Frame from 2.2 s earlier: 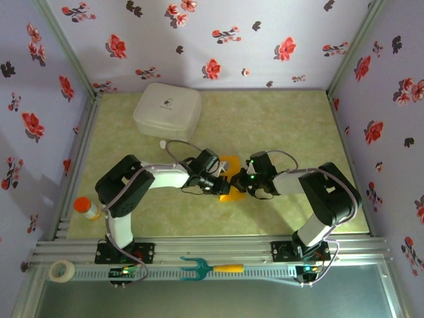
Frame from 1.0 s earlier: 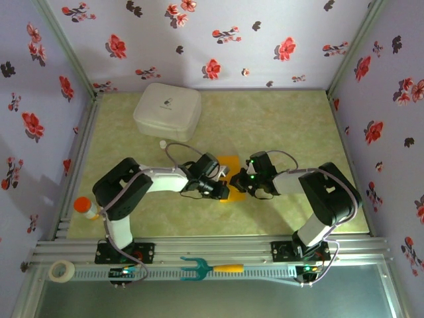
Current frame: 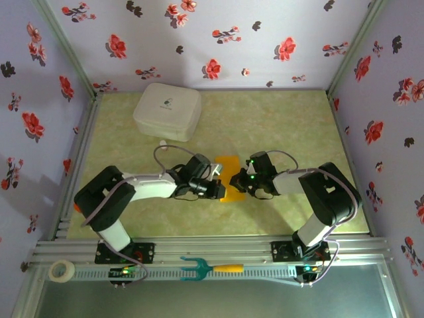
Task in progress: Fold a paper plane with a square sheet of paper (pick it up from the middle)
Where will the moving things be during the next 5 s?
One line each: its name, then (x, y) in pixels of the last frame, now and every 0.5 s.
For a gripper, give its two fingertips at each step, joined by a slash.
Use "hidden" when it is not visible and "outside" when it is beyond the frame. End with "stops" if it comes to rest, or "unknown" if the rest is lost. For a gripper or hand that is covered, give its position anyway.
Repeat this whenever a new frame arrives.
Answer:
robot's left gripper: (226, 195)/(226, 195) (225, 194)/(225, 194) (225, 194)/(225, 194) (225, 194)/(225, 194) (225, 194)/(225, 194) (225, 194)/(225, 194) (222, 195)/(223, 195) (234, 184)/(234, 184) (230, 191)/(230, 191) (223, 197)/(224, 197) (216, 199)/(216, 200)
robot's right gripper: (230, 184)/(230, 184) (230, 184)/(230, 184) (228, 184)/(228, 184) (230, 184)/(231, 185) (241, 176)/(241, 176) (235, 172)/(235, 172) (236, 180)/(236, 180) stops

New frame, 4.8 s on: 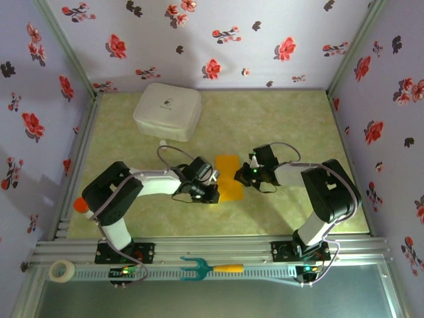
robot's left gripper: (218, 202)/(218, 202) (223, 188)/(223, 188) (224, 193)/(224, 193) (224, 193)/(224, 193) (225, 192)/(225, 192) (225, 192)/(225, 192) (223, 192)/(224, 192) (224, 179)/(225, 179) (223, 184)/(224, 184) stops
robot's right gripper: (235, 179)/(236, 179) (235, 179)/(236, 179) (236, 179)/(236, 179) (229, 185)/(230, 185) (237, 179)/(238, 179) (244, 174)/(244, 174) (249, 171)/(249, 171) (243, 184)/(246, 187) (241, 189)/(245, 192) (240, 194)/(245, 198) (237, 194)/(243, 198)

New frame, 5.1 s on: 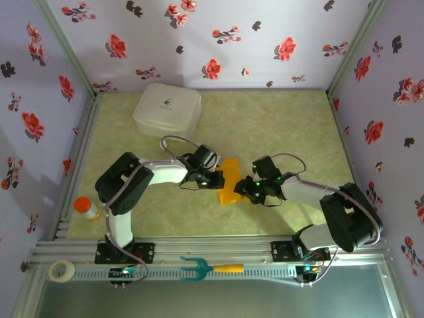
orange paper: (230, 181) (230, 181) (230, 181) (230, 182) (230, 182) (229, 182) (233, 178) (244, 174) (259, 172) (252, 174) (234, 180)
robot's left gripper: (223, 187)/(224, 187) (223, 187)/(224, 187) (223, 187)/(224, 187) (223, 187)/(224, 187) (223, 187)/(224, 187) (222, 187)/(225, 187) (219, 180)/(224, 180) (208, 170)/(213, 170) (185, 163)/(197, 163) (165, 161)/(183, 160) (153, 164)/(177, 164)
robot's right gripper: (236, 192)/(242, 197) (233, 180)/(240, 186) (235, 176)/(240, 181) (236, 178)/(239, 181) (237, 180)/(238, 182) (237, 181)/(238, 181) (239, 178)/(239, 178) (251, 167)/(252, 167) (259, 165)/(260, 165) (252, 168)/(252, 168) (227, 175)/(228, 175)

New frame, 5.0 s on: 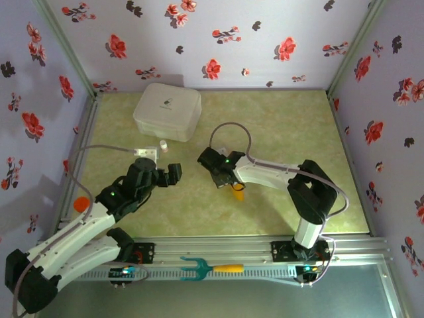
robot's left gripper: (153, 165)/(177, 164) (157, 169)/(180, 168) (187, 172)/(198, 171) (206, 176)/(215, 176) (209, 179)/(218, 178) (212, 182)/(219, 181) (213, 183)/(220, 181) (214, 183)/(220, 181) (213, 182)/(218, 181) stops
robot's right gripper: (227, 175)/(228, 175) (210, 177)/(220, 176) (240, 174)/(242, 175) (235, 179)/(236, 179) (234, 184)/(235, 185) stops

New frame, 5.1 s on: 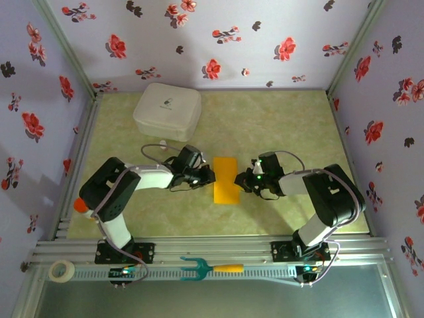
orange paper: (226, 180) (225, 178) (224, 178) (224, 177) (225, 176) (224, 176) (224, 176) (223, 177) (223, 178) (221, 189) (222, 191)
robot's left gripper: (215, 180)/(216, 180) (214, 177)/(215, 177) (214, 176)/(215, 176) (214, 176)/(214, 176) (214, 175)/(215, 175) (214, 175)/(215, 175) (214, 175)/(215, 175) (203, 175)/(211, 171) (198, 172)/(205, 169) (209, 167)/(212, 166) (223, 173)/(224, 173)
robot's right gripper: (234, 183)/(235, 184) (237, 178)/(241, 181) (229, 181)/(237, 181) (216, 203)/(224, 192) (218, 201)/(225, 190) (219, 195)/(223, 189) (222, 192)/(222, 192) (223, 192)/(224, 192) (217, 195)/(217, 195) (213, 202)/(214, 202) (217, 202)/(217, 202)

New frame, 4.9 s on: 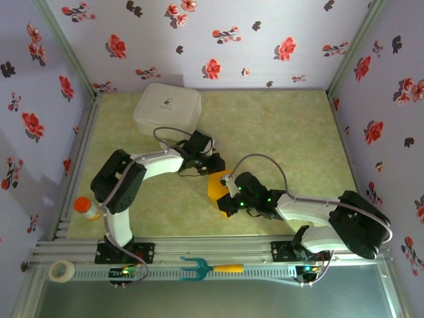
robot's left gripper: (223, 170)/(225, 169) (221, 178)/(222, 178) stops
robot's right gripper: (217, 203)/(217, 202) (220, 200)/(220, 200) (225, 198)/(226, 198) stops

